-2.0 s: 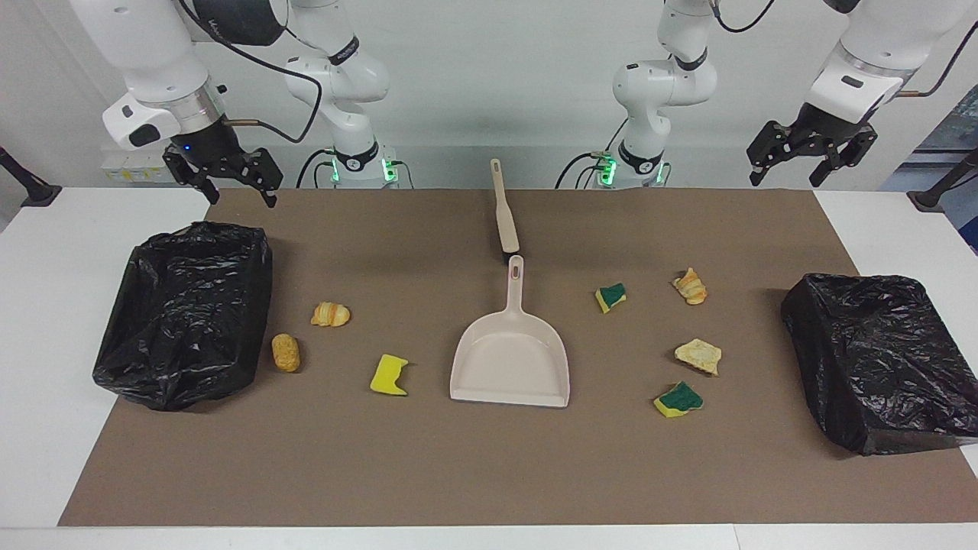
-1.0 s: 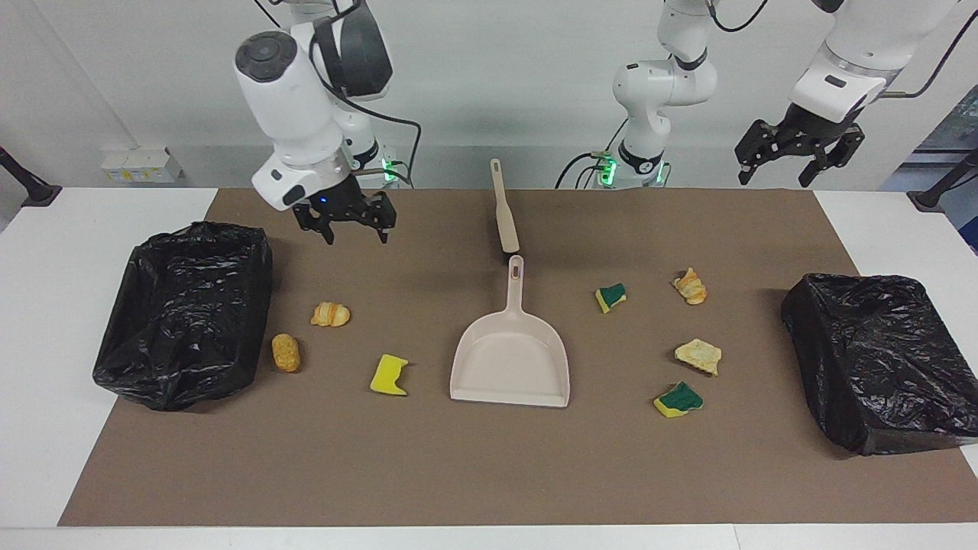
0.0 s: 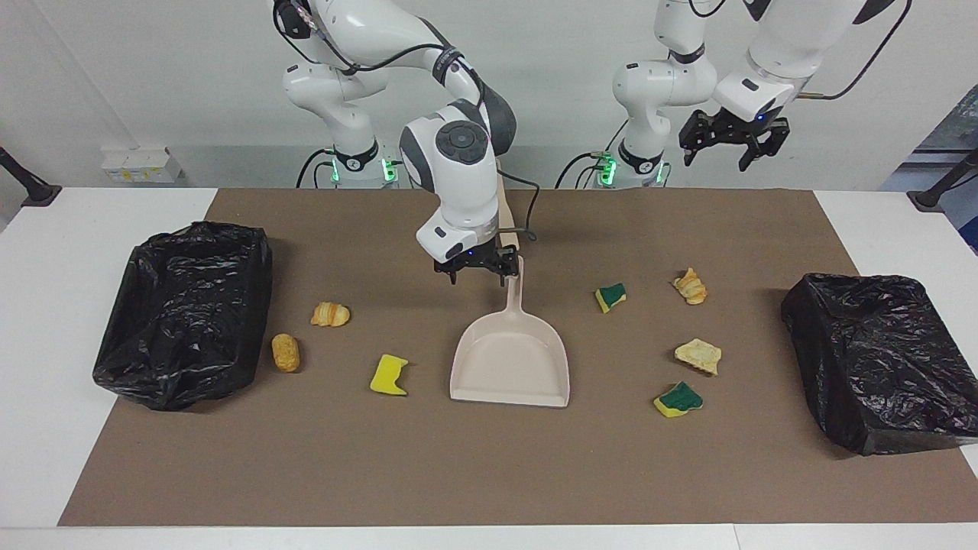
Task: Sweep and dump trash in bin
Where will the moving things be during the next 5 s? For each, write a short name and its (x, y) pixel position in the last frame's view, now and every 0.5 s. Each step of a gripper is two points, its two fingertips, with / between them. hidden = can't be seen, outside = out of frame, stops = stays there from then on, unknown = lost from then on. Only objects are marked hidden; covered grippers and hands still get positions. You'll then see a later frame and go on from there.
beige dustpan: (510, 350) (510, 350) (510, 350) (510, 350) (510, 350) (510, 350) (510, 350) (513, 352) (505, 358) (492, 348) (482, 323)
beige hand brush: (504, 211) (504, 211) (504, 211) (504, 211) (504, 211) hidden hidden hidden (560, 227) (634, 249) (704, 262)
robot's left gripper: (690, 163)/(741, 167) (639, 150)/(684, 157) (567, 159)/(607, 163) (515, 169)/(552, 171) (485, 183)/(520, 184) (479, 178)/(511, 179) (482, 182)/(510, 182) (497, 185)/(506, 185) (541, 189)/(551, 187) (610, 211)/(620, 208) (681, 227)/(691, 222)
robot's right gripper: (456, 282)/(500, 284) (451, 286)/(496, 288) (451, 286)/(496, 288) (451, 287)/(496, 289) (451, 290)/(496, 292) (481, 282)/(523, 281) (493, 283)/(533, 282) (504, 286)/(518, 286) (483, 295)/(498, 293) (441, 287)/(454, 280) (415, 276)/(423, 266)

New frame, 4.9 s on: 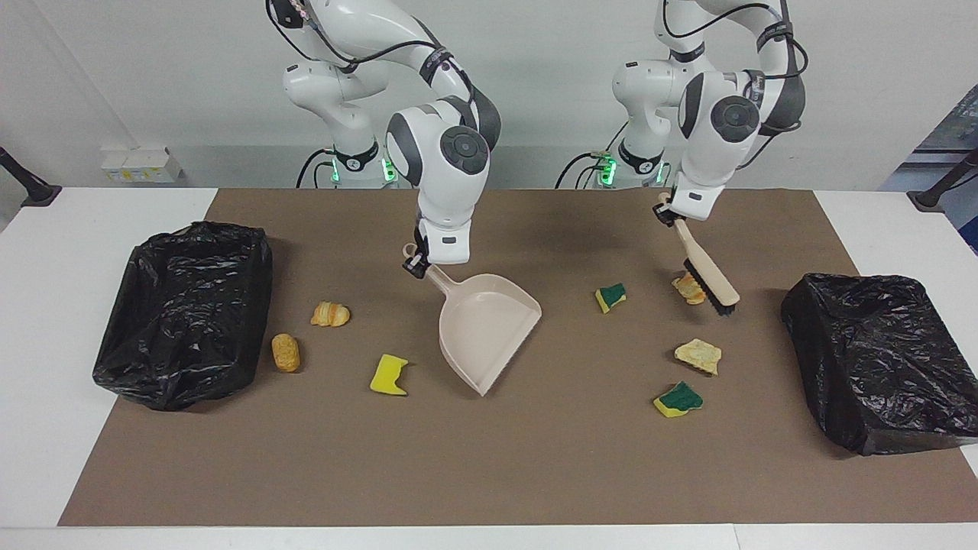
beige dustpan: (483, 324) (477, 320) (469, 310) (463, 305) stops
beige hand brush: (701, 263) (711, 261) (682, 276) (655, 279) (669, 290) (700, 339) (721, 380) (713, 368) (684, 344) (633, 310) (628, 290)
small green and yellow sponge: (610, 296) (610, 296) (610, 296) (598, 296) (591, 296) (591, 296) (591, 296) (591, 296) (588, 293) (577, 284) (567, 277)
green and yellow sponge: (677, 399) (677, 399) (677, 399) (677, 399) (677, 399) (677, 399) (675, 398) (670, 395) (642, 380) (591, 359) (573, 357)
golden croissant piece: (691, 286) (691, 286) (664, 294) (634, 297) (622, 298) (622, 298) (622, 298) (622, 298) (615, 292) (600, 279) (596, 273)
pale bread wedge: (698, 356) (698, 356) (698, 356) (698, 356) (698, 356) (698, 356) (696, 354) (689, 346) (660, 327) (609, 300) (590, 296)
robot's left gripper: (669, 225)/(680, 221) (680, 229)/(690, 224) (656, 240)/(666, 237) (621, 240)/(631, 238) (648, 242)/(660, 241) (700, 286)/(713, 288) (740, 340)/(754, 344) (742, 335)/(755, 340) (702, 294)/(713, 300) (640, 262)/(651, 267) (640, 242)/(652, 244)
robot's right gripper: (419, 277)/(428, 267) (408, 290)/(414, 279) (398, 300)/(400, 287) (394, 298)/(395, 285) stops

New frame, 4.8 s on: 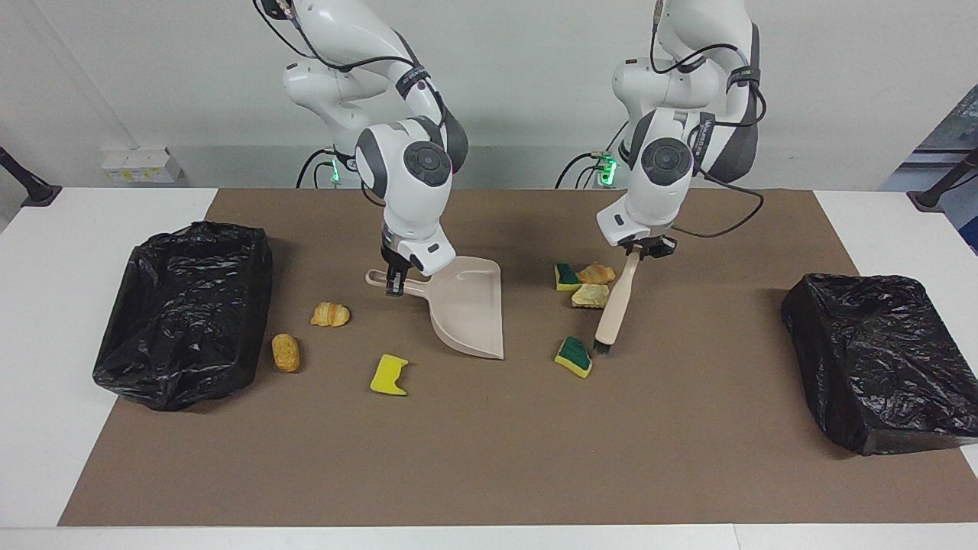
beige hand brush: (619, 299) (643, 276) (647, 261) (608, 267) (575, 277) (531, 280) (493, 273) (498, 275) (558, 294) (620, 333) (594, 334)
small green and yellow sponge: (567, 277) (567, 277) (567, 277) (557, 276) (528, 272) (507, 267) (507, 265) (513, 269) stops
golden croissant piece: (596, 273) (596, 273) (596, 273) (585, 276) (553, 281) (513, 284) (481, 283) (466, 279) stops
pale bread wedge: (590, 295) (591, 297) (591, 298) (586, 301) (562, 310) (515, 319) (475, 321) stops
robot's left gripper: (631, 254)/(642, 257) (641, 229)/(653, 227) (616, 219)/(625, 214) (575, 230)/(584, 227) (548, 242)/(557, 239) (508, 244)/(518, 243) (469, 230)/(480, 231) (476, 228)/(487, 228) (541, 248)/(552, 247) (613, 286)/(624, 287) (599, 290)/(610, 292)

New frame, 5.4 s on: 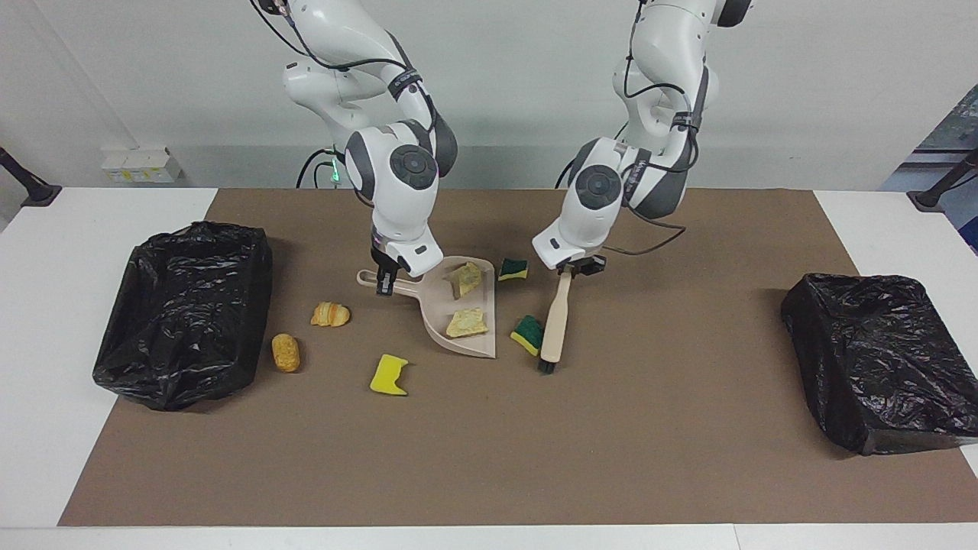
beige hand brush: (556, 319) (506, 285) (508, 261) (532, 241) (534, 241) (526, 264) (490, 262) (469, 252) (477, 243) (480, 234) (474, 218)
small green and yellow sponge: (513, 269) (513, 269) (513, 269) (513, 269) (513, 270) (506, 275) (468, 274) (452, 268) stops
green and yellow sponge: (529, 335) (483, 297) (487, 290) (501, 289) (501, 287) (495, 289) (455, 285) (445, 286) (445, 292) stops
golden croissant piece: (465, 278) (464, 278) (458, 275) (457, 275) (455, 268) (452, 264) (446, 265) (435, 268) (431, 272) stops
pale bread wedge: (468, 322) (466, 322) (461, 324) (460, 324) (460, 317) (461, 311) (438, 307) (434, 310) (432, 316) stops
robot's left gripper: (561, 274)/(572, 277) (507, 246)/(518, 248) (498, 223)/(509, 224) (506, 205)/(517, 201) (502, 208)/(511, 204) (497, 229)/(506, 226) (470, 224)/(480, 224) (451, 215)/(462, 216) (466, 204)/(476, 204) (467, 193)/(478, 193) (462, 175)/(473, 176)
robot's right gripper: (382, 295)/(384, 283) (382, 295)/(384, 283) (382, 295)/(384, 283) (381, 295)/(384, 283) (381, 292)/(382, 280) (381, 291)/(381, 279) (375, 292)/(375, 280) (369, 296)/(370, 283) (366, 301)/(367, 288) (366, 311)/(366, 299) (366, 313)/(365, 301)

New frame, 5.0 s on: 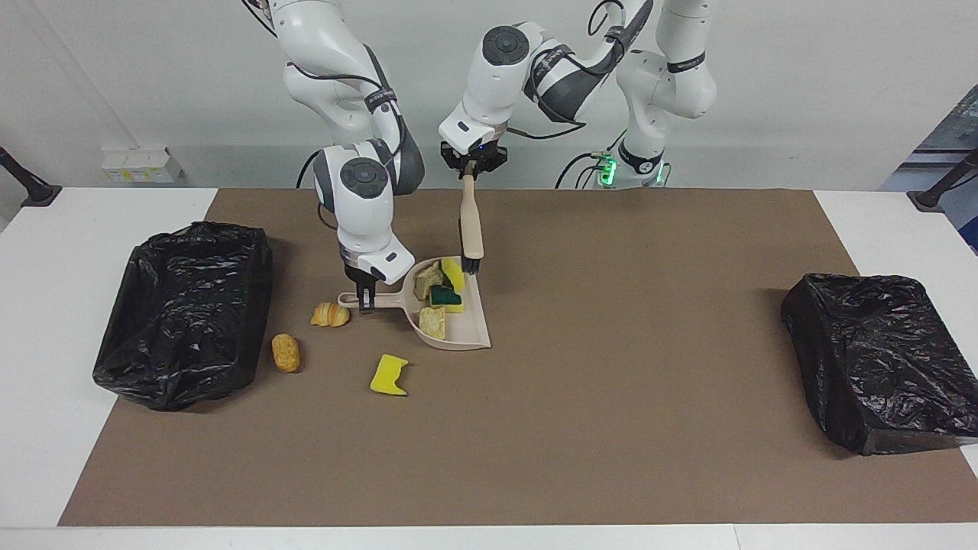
beige dustpan: (439, 302) (423, 294) (337, 282) (227, 275) (163, 274) (143, 276) (122, 256) (180, 271) (282, 312) (381, 356) (465, 371)
beige hand brush: (471, 220) (513, 196) (525, 203) (525, 216) stops
small green and yellow sponge: (452, 273) (438, 260) (361, 249) (264, 243) (216, 249) (229, 263) (235, 276) hidden (235, 277) stops
green and yellow sponge: (445, 298) (431, 288) (348, 276) (242, 270) (193, 272) (221, 285) (221, 293) hidden (220, 293) stops
golden croissant piece: (429, 278) (414, 268) (332, 254) (231, 246) (181, 242) (189, 245) (231, 255) hidden (234, 255) stops
pale bread wedge: (432, 322) (418, 312) (330, 303) (213, 295) (166, 299) (215, 325) (228, 332) stops
robot's left gripper: (460, 177)/(472, 178) (501, 156)/(511, 155) (512, 168)/(522, 168) (513, 182)/(522, 181) (513, 189)/(532, 189) (532, 206)/(571, 204) (604, 210)/(649, 210) (694, 192)/(746, 196) (719, 187)/(774, 191) stops
robot's right gripper: (366, 313)/(365, 301) (353, 307)/(352, 295) (256, 299)/(257, 285) (125, 271)/(131, 258) (44, 259)/(52, 246) (47, 273)/(53, 259) outside/(2, 214) (66, 245)/(74, 232) (194, 270)/(207, 259) (325, 293)/(339, 285) (438, 299)/(453, 296)

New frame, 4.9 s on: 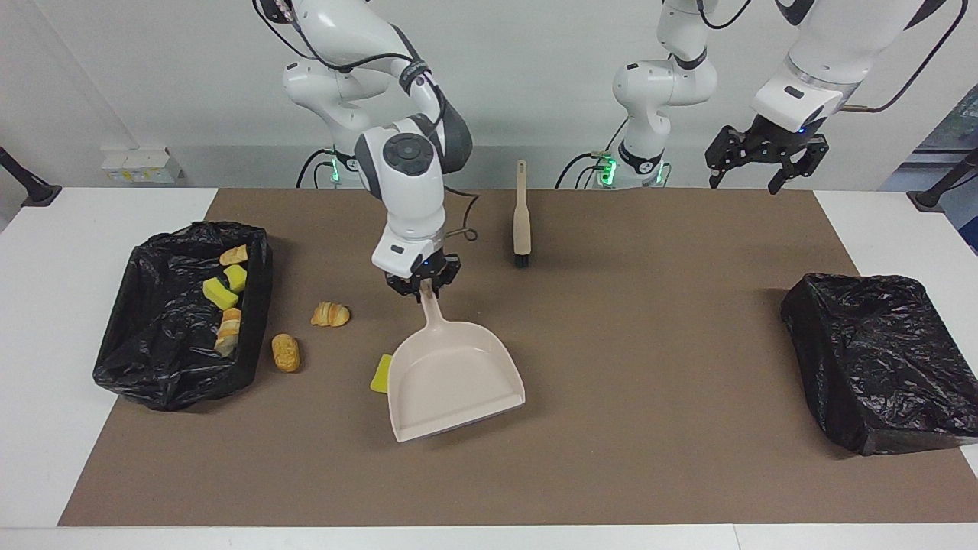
beige dustpan: (452, 374) (507, 358) (526, 350) (529, 348) (529, 348) (529, 348) (529, 349) (528, 353) (530, 354) (526, 347) (520, 347)
beige hand brush: (521, 215) hidden (521, 215) (521, 215) (521, 215) (521, 215) (514, 216) (452, 225) (390, 244) (326, 276) (277, 304)
robot's left gripper: (717, 185)/(772, 189) (717, 185)/(772, 189) (717, 184)/(772, 188) (717, 189)/(772, 194) (631, 240)/(681, 248) (527, 280)/(571, 288) (511, 292)/(551, 297) (517, 295)/(546, 299) (536, 303)/(550, 306) (572, 298)/(582, 307) (572, 313)/(579, 325)
robot's right gripper: (413, 301)/(428, 297) (506, 291)/(520, 291) (518, 282)/(537, 282) (508, 242)/(545, 241) (508, 201)/(543, 199) (507, 188)/(537, 187) (514, 190)/(523, 190) (459, 185)/(469, 185) (388, 207)/(399, 208) (316, 230)/(328, 232) (264, 265)/(276, 266)

